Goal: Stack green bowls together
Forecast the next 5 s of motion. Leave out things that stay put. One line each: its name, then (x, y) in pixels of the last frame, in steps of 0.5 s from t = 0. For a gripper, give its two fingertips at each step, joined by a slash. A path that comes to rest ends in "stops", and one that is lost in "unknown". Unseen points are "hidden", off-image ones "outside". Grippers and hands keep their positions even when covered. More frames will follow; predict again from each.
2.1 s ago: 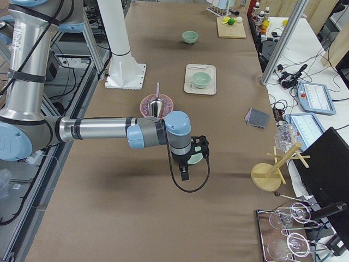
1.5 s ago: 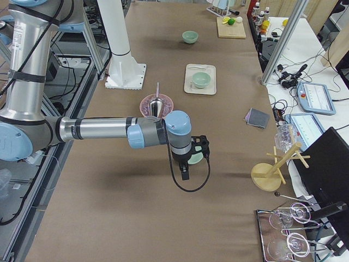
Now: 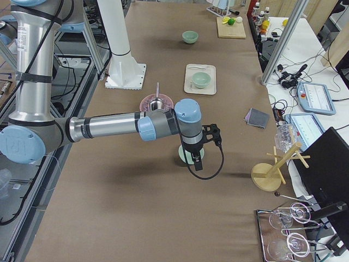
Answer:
robot's left gripper: outside outside (199, 7)/(196, 11) (197, 18)/(195, 22) (194, 26)/(193, 30) (192, 31)/(191, 35) (191, 32)/(190, 36) (190, 33)/(190, 37) (190, 35)/(190, 36) (190, 35)/(190, 35) (193, 35)/(193, 35)
robot's right gripper: (194, 151)/(198, 169) (194, 151)/(199, 168) (196, 143)/(201, 159) (199, 138)/(202, 154) stops

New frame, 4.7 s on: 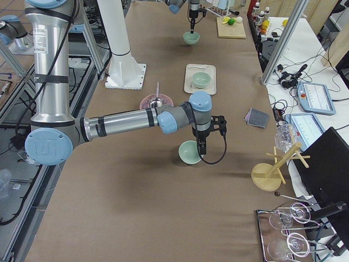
green bowl: (191, 38) (196, 41) (201, 46) (203, 56) (205, 65) (205, 70) (205, 74) stops
robot's left gripper: (190, 35)/(190, 35) (195, 35)/(195, 36) (196, 42)/(196, 43) (197, 51)/(197, 52) (199, 63)/(200, 63) (201, 69)/(201, 69) (200, 70)/(200, 71) stops
robot's right gripper: (201, 137)/(203, 153) (202, 140)/(204, 155) (205, 140)/(207, 155) (210, 139)/(211, 155) stops

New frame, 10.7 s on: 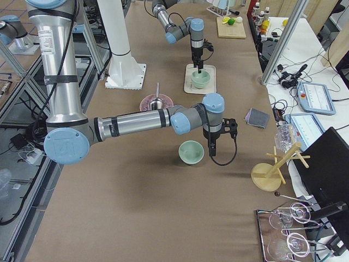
green bowl: (191, 152) (191, 152) (191, 152) (191, 152) (191, 152) (191, 152) (192, 152) (194, 152) (196, 149) (201, 140) (205, 123)
robot's left gripper: (195, 70)/(198, 74) (195, 58)/(199, 62) (194, 38)/(196, 43) (200, 22)/(200, 26) (201, 12)/(200, 17) (200, 9)/(198, 13) (199, 4)/(196, 9) (198, 4)/(196, 9) (198, 5)/(196, 9) (197, 5)/(195, 9) (197, 2)/(194, 5)
robot's right gripper: (210, 139)/(212, 155) (211, 139)/(212, 154) (211, 137)/(211, 152) (207, 140)/(207, 154) (200, 148)/(200, 162) (197, 155)/(197, 168) (195, 159)/(194, 170) (194, 162)/(194, 166) (194, 161)/(194, 162) (199, 151)/(199, 152) (209, 135)/(209, 135)

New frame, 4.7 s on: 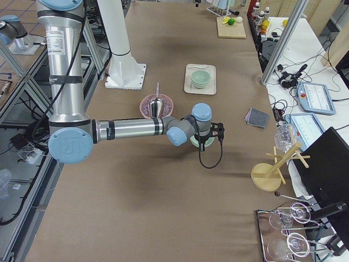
green bowl: (202, 137) (207, 116) (212, 95) (211, 82) (206, 76) (201, 70) (201, 71) (202, 72) (202, 73) stops
robot's left gripper: (197, 5)/(195, 9) outside/(194, 3) outside stops
robot's right gripper: (202, 146)/(202, 147) (211, 127)/(211, 128) (214, 104)/(214, 104) (209, 85)/(208, 85) (201, 79)/(201, 79) (198, 76)/(198, 77) (199, 76)/(199, 76) (200, 78)/(200, 78) stops

